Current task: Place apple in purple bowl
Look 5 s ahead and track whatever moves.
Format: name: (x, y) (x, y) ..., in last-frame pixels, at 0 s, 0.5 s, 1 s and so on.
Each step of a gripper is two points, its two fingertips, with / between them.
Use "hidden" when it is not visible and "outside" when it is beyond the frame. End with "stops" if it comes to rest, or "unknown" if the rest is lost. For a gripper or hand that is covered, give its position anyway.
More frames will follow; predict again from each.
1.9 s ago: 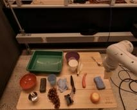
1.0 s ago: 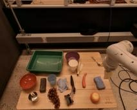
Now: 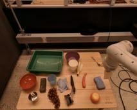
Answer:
red-yellow apple: (95, 98) (95, 98) (95, 98) (95, 98) (95, 98) (95, 98) (95, 98) (95, 98) (95, 98) (96, 97) (96, 90)
robot's right gripper: (105, 78)/(102, 65) (105, 78)/(102, 65) (106, 80)/(102, 67) (111, 94)/(106, 79) (110, 104)/(104, 89) (107, 105)/(100, 90) (104, 102)/(97, 85) (102, 101)/(95, 84) (98, 104)/(92, 88) (96, 100)/(92, 93) (95, 90)/(95, 89)

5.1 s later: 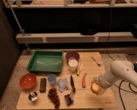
red-yellow apple: (95, 88) (96, 86) (95, 85) (88, 72) (84, 57) (82, 45) (81, 44) (80, 50) (80, 53) (79, 53) (78, 52)
robot's right gripper: (95, 88)/(94, 87) (95, 85)/(94, 84) (94, 84)/(94, 83) (87, 71)/(87, 70) (84, 57)/(83, 56) (82, 44)/(82, 44) (81, 44)/(80, 43) (81, 51)/(80, 51) (79, 52)/(79, 51) (79, 52)/(78, 52) (77, 52)/(77, 51)

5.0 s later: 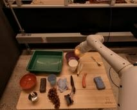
red-yellow apple: (78, 52) (78, 52) (77, 52) (75, 54) (75, 53) (74, 53) (74, 53) (74, 53) (73, 52) (73, 52) (73, 52)
robot's right gripper: (77, 52)/(77, 51) (77, 52)/(77, 51) (77, 52)/(77, 51) (75, 53)/(74, 52) (74, 53)/(74, 52) (74, 53)/(74, 52) (74, 52)/(74, 52) (73, 52)/(73, 51) (73, 52)/(73, 51) (73, 54)/(72, 49) (74, 57)/(71, 46)

